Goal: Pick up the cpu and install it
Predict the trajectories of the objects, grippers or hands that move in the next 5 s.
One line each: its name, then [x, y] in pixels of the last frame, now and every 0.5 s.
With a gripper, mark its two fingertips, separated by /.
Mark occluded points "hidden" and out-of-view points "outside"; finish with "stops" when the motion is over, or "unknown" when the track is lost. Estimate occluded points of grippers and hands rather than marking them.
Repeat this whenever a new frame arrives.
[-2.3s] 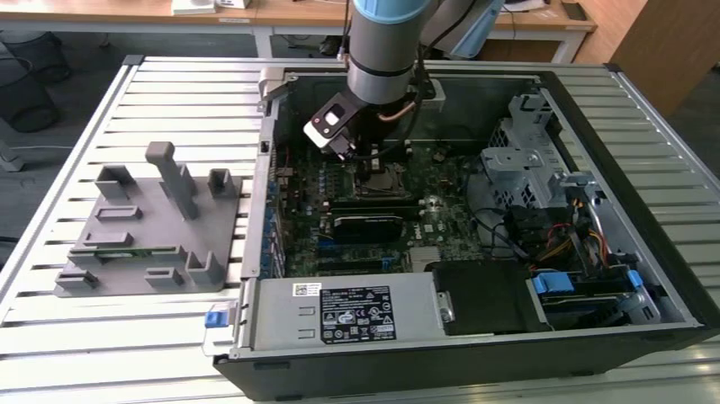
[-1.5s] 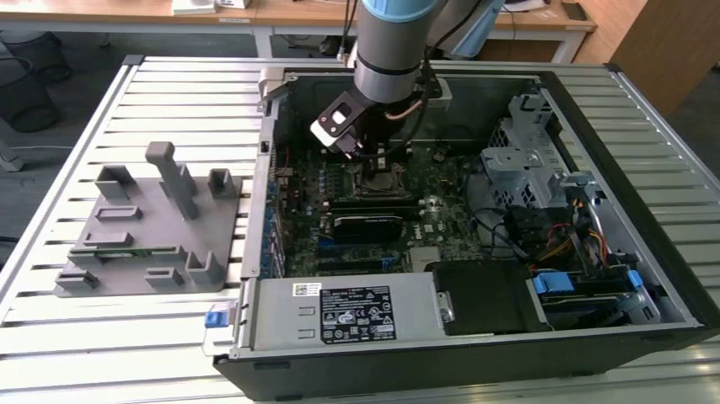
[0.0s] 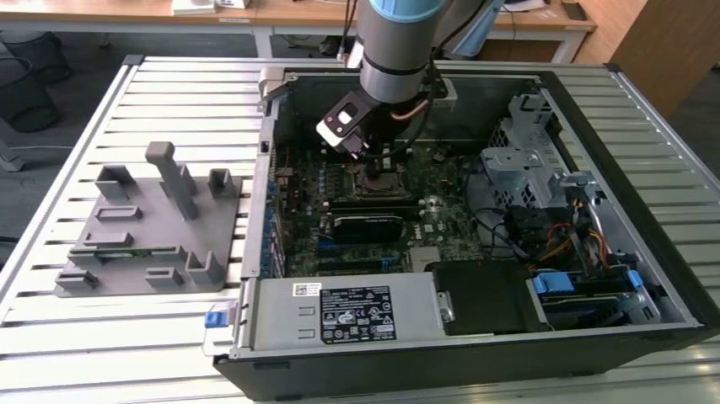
gripper: [372, 180]/[372, 179] [372, 180]/[372, 179] [372, 178]/[372, 177] [372, 177]/[372, 177] [372, 176]/[372, 176] [373, 175]/[373, 175] [373, 171]/[373, 171] [374, 165]/[374, 165] [375, 156]/[375, 156] [375, 148]/[375, 148] [376, 148]/[376, 148]

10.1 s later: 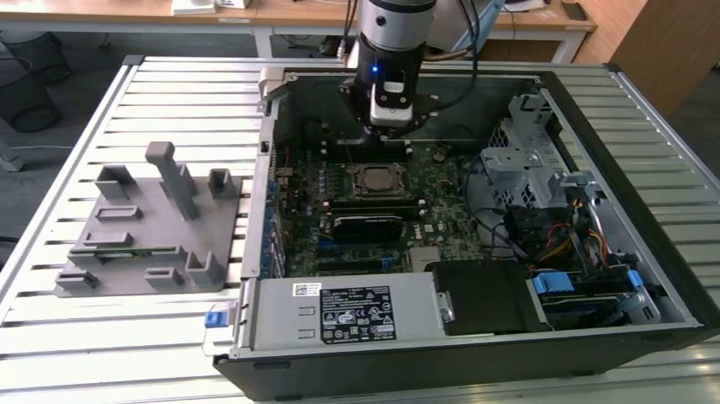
gripper: [376, 153]/[375, 152] [375, 153]/[375, 153] [376, 153]/[376, 153] [374, 154]/[374, 154] [374, 154]/[373, 154] [373, 155]/[373, 155] [373, 156]/[372, 156] [372, 156]/[372, 156] [371, 157]/[371, 157] [360, 157]/[359, 157] [350, 157]/[350, 157]

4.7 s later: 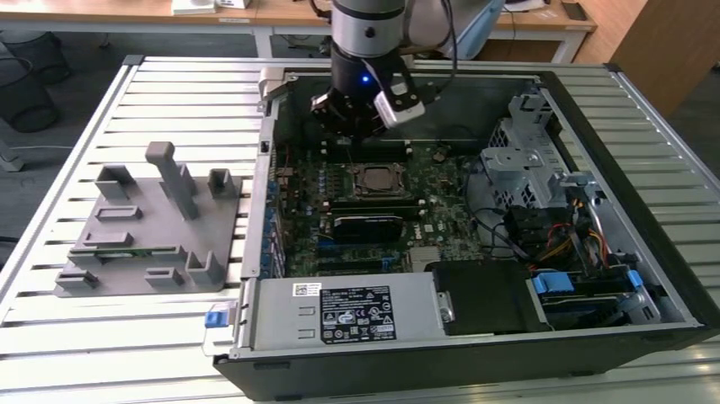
thin metal socket lever: [349, 155] [349, 155] [349, 155] [349, 155] [349, 155] [349, 155] [349, 155] [353, 155] [364, 154] [369, 155] [372, 156]
gripper: [355, 157]/[355, 157] [347, 157]/[347, 157] [343, 156]/[342, 156] [340, 153]/[339, 153] [337, 149]/[337, 149] [337, 147]/[336, 147] [337, 144]/[336, 144] [343, 144]/[343, 144] [358, 144]/[357, 144] [366, 144]/[365, 144] [368, 148]/[368, 148]

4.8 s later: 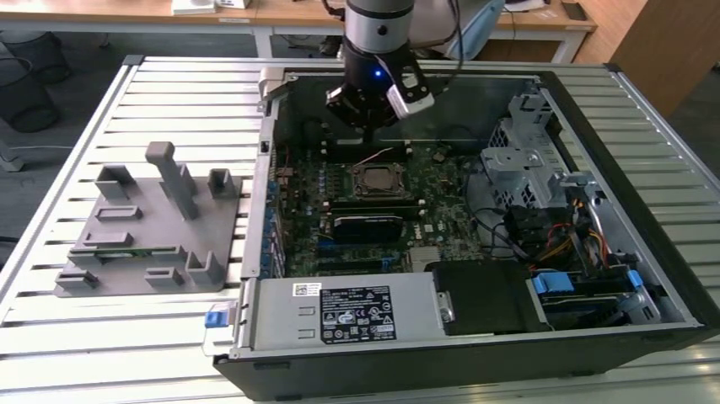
gripper: [367, 146]/[366, 146] [371, 150]/[370, 150] [373, 153]/[373, 153] [374, 153]/[373, 153] [373, 154]/[373, 154] [374, 154]/[374, 154] [377, 155]/[377, 155] [381, 156]/[380, 156] [383, 157]/[383, 157] stops

